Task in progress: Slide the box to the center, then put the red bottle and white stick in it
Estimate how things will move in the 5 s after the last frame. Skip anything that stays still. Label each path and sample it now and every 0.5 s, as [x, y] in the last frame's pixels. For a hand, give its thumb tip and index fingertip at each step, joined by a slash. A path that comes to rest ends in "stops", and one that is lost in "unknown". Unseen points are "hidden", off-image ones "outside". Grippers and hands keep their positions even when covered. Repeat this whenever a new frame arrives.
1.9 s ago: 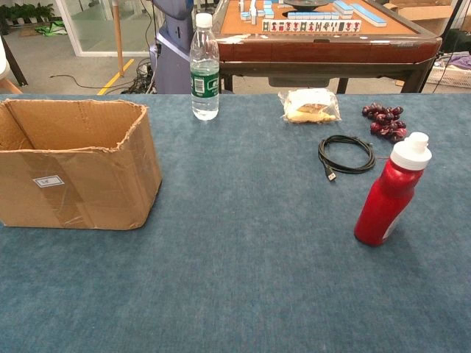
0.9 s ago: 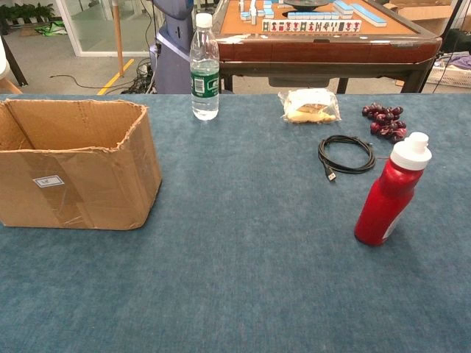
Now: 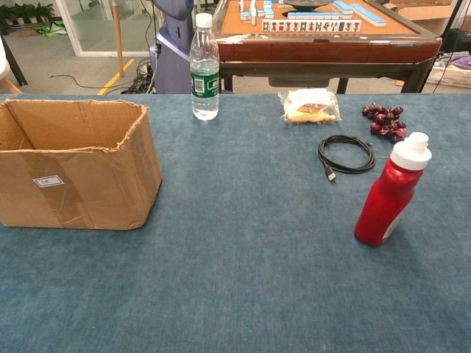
cardboard box: [68, 163] [88, 164] [115, 166] [153, 167] [186, 166] [219, 166] [239, 165] [258, 165] stops
left robot hand: outside outside [0, 229]/[24, 163] [34, 232]/[63, 166] [68, 226]/[98, 162] [96, 228]/[130, 169] [118, 230]/[156, 175] [140, 235]/[180, 182] [125, 229]/[169, 167] [16, 236]/[71, 163] outside

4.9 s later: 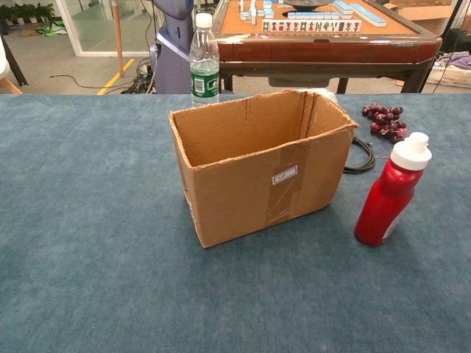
red bottle with white cap: [391, 192] [391, 192] [391, 192] [391, 192] [391, 192] [391, 193] [395, 194] [400, 194] [409, 182] [414, 144] [393, 86]
right robot hand: outside outside outside [421, 199]/[377, 139] [408, 210]/[366, 157] [397, 221]/[361, 176] [395, 227]/[368, 188] [396, 230]/[377, 194] [402, 220]/[384, 184] [403, 188]/[385, 149] [378, 134]/[360, 89]

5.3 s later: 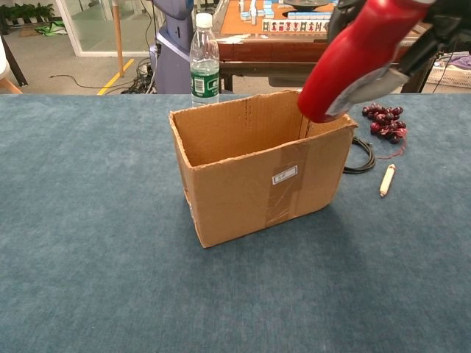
red bottle with white cap: [365, 51] [307, 76] [234, 139] [213, 145] stops
right robot hand: [348, 99]/[331, 49] [298, 122]/[287, 74] [300, 113]/[266, 41] [375, 47]/[364, 35] [468, 87]/[454, 87] [470, 160]/[443, 140] [448, 181]/[419, 157] [415, 189]/[391, 172] [399, 187]/[384, 177] [397, 188]/[385, 179] [396, 188]/[390, 182]

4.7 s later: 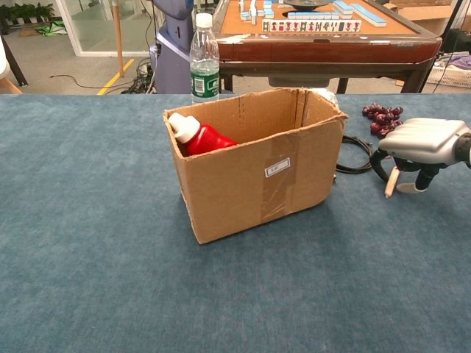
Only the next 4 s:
white stick: [392, 182] [395, 183] [396, 160] [374, 105] [314, 85] hidden hidden hidden hidden
right robot hand: [397, 188]/[389, 181] [395, 188]/[391, 183] [395, 165]/[392, 160] [373, 112]/[370, 105] [313, 91]/[309, 85] [287, 115]/[264, 83] [327, 90]/[304, 49] outside outside

